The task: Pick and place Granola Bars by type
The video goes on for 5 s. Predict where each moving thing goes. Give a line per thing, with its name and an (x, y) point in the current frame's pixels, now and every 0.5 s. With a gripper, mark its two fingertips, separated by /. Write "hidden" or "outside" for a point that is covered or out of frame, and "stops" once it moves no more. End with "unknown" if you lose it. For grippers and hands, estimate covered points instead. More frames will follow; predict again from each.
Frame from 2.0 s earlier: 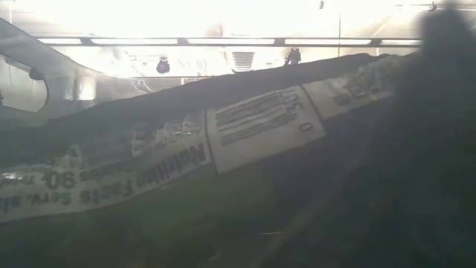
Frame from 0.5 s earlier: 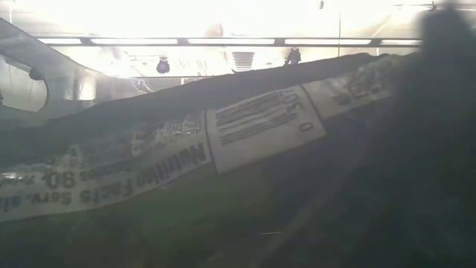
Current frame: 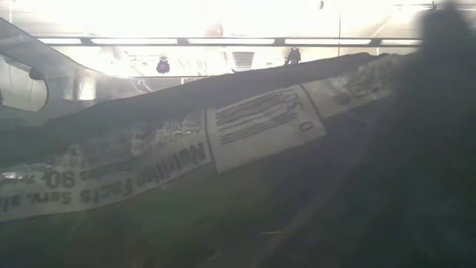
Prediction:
robot's right gripper: outside outside outside outside outside outside outside (430, 7)/(429, 8) (451, 70)/(451, 71) (462, 100)/(463, 101) (439, 90)/(439, 92)

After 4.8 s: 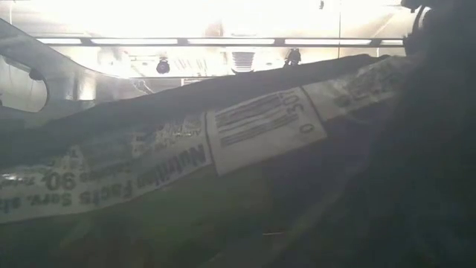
robot's right gripper: (455, 98)/(456, 99) (441, 95)/(440, 96) (445, 102)/(443, 103) (450, 112)/(449, 112) outside outside outside outside outside outside/(470, 138) outside/(471, 138)

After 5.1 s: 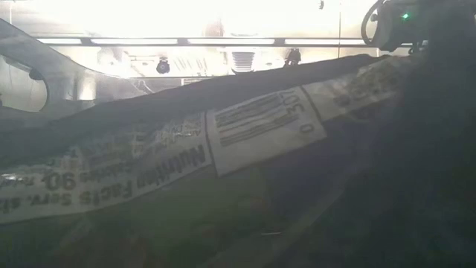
robot's right gripper: outside/(474, 138) (475, 117)/(461, 125) outside/(469, 122) outside/(471, 128) (441, 110)/(428, 121) (374, 88)/(366, 100) (327, 78)/(321, 88) (314, 94)/(305, 98) (295, 127)/(283, 126) (271, 150)/(257, 147) (273, 168)/(258, 165)

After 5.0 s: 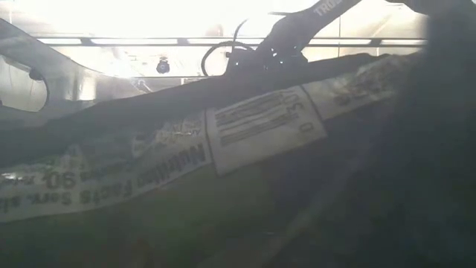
robot's left gripper: outside outside stops
robot's right gripper: (273, 168)/(258, 165) (273, 173)/(258, 169) (278, 177)/(263, 173) (280, 180)/(271, 178) (280, 178)/(278, 177) (286, 152)/(284, 152) (271, 91)/(270, 92) (279, 33)/(278, 35) outside outside outside

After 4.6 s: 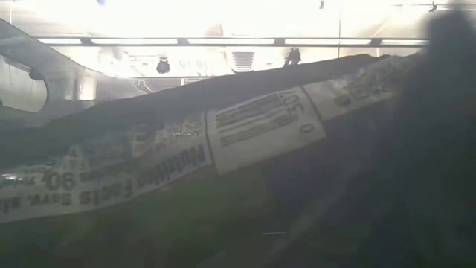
robot's right gripper: outside outside (436, 1)/(433, 3) (470, 53)/(467, 55) outside outside outside outside/(464, 106) outside/(461, 108) (399, 75)/(387, 82) (342, 17)/(333, 27)

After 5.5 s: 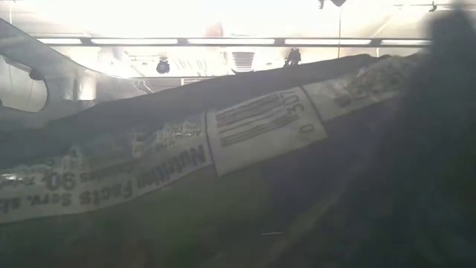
robot's left gripper: outside outside outside (203, 1)/outside outside outside (253, 21)/(236, 26) (256, 63)/(244, 66) (238, 82)/(257, 72) (233, 113)/(261, 103) (225, 144)/(256, 138)
robot's right gripper: outside outside outside outside outside outside stops

